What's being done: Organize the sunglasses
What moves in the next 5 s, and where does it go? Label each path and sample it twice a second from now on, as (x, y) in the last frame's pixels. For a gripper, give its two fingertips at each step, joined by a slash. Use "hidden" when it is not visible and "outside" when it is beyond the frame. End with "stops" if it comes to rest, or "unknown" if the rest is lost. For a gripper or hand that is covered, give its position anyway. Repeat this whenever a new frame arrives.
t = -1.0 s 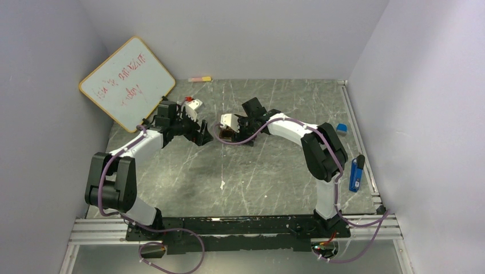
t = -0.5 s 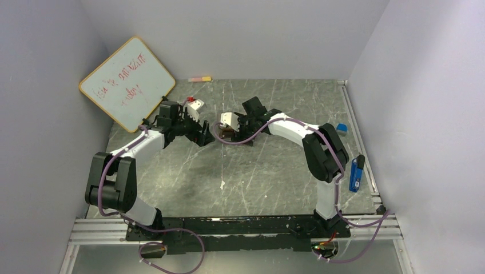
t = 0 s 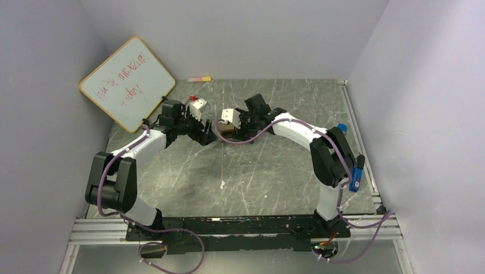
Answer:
robot's left gripper: (205, 128)/(217, 138) (212, 99)/(224, 109) (226, 114)/(235, 121) (230, 117)/(238, 123) (230, 119)/(237, 125) (231, 120)/(238, 126) (232, 125)/(237, 128) (233, 128)/(237, 130) (234, 128)/(237, 130) (236, 130)/(238, 131) (238, 131)/(240, 133)
robot's right gripper: (241, 140)/(243, 124) (243, 140)/(248, 126) (248, 149)/(253, 141) (246, 158)/(250, 151) (244, 154)/(249, 150) (245, 150)/(249, 148) (245, 148)/(249, 147) stops

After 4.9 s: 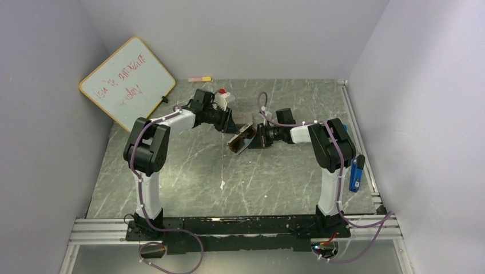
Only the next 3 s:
robot's left gripper: (238, 131)/(240, 133) (240, 132)/(242, 134) (242, 132)/(244, 134) (244, 142)/(246, 145) (240, 147)/(243, 150) (234, 131)/(243, 142) (198, 120)/(211, 132)
robot's right gripper: (248, 147)/(249, 147) (248, 147)/(249, 147) (248, 147)/(249, 147) (249, 146)/(249, 146) (250, 140)/(251, 139) (257, 133)/(263, 128) (268, 130)/(283, 116)

